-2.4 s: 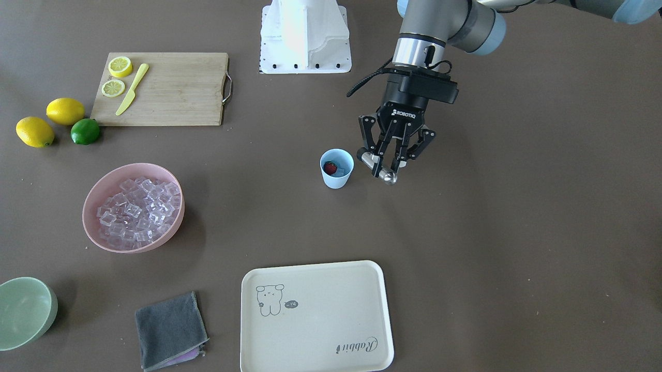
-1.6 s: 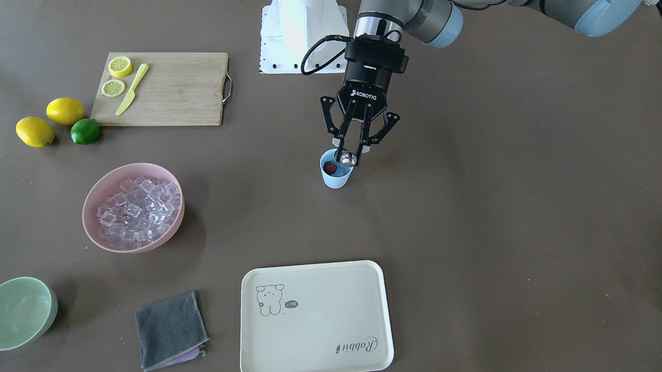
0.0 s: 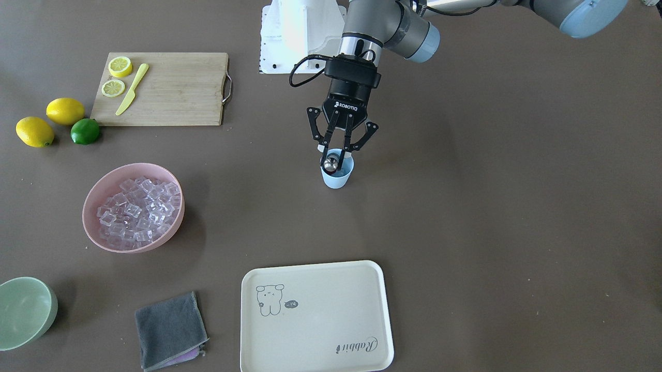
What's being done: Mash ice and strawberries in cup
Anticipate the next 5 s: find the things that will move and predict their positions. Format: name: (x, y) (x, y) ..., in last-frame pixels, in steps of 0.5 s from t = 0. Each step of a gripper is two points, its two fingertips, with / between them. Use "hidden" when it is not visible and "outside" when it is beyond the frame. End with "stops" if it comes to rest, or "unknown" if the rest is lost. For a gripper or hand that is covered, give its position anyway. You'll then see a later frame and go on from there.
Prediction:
steel muddler with black tip: (328, 155) (328, 155) (328, 154) (332, 159) (335, 163) (335, 165) (335, 165) (334, 163) (390, 177) (454, 194) (526, 197)
robot's left gripper: (337, 171)/(324, 168) (339, 177)/(326, 173) (337, 174)/(324, 170) (344, 177)/(330, 173) (346, 177)/(332, 173) (342, 175)/(329, 171) (341, 179)/(328, 175) (339, 177)/(327, 173) (348, 183)/(334, 179) (397, 204)/(383, 200) (561, 229)/(547, 227)

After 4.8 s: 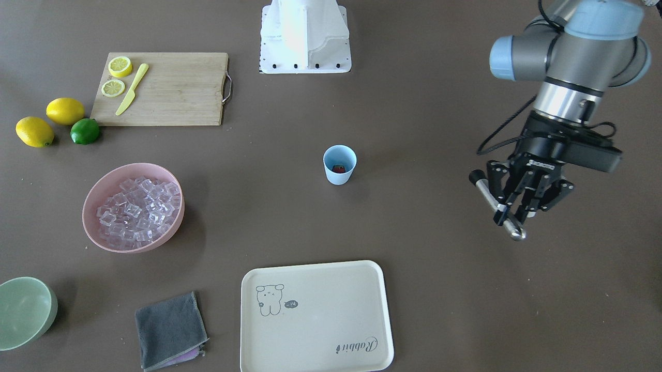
steel muddler with black tip: (498, 205) (586, 181) (615, 174) (599, 180) (583, 187) (574, 190) stops
robot's left gripper: (505, 227)/(491, 224) (633, 207)/(620, 206) (624, 190)/(613, 190) (607, 207)/(595, 207) (593, 207)/(576, 206) (642, 220)/(604, 219) outside outside outside outside outside

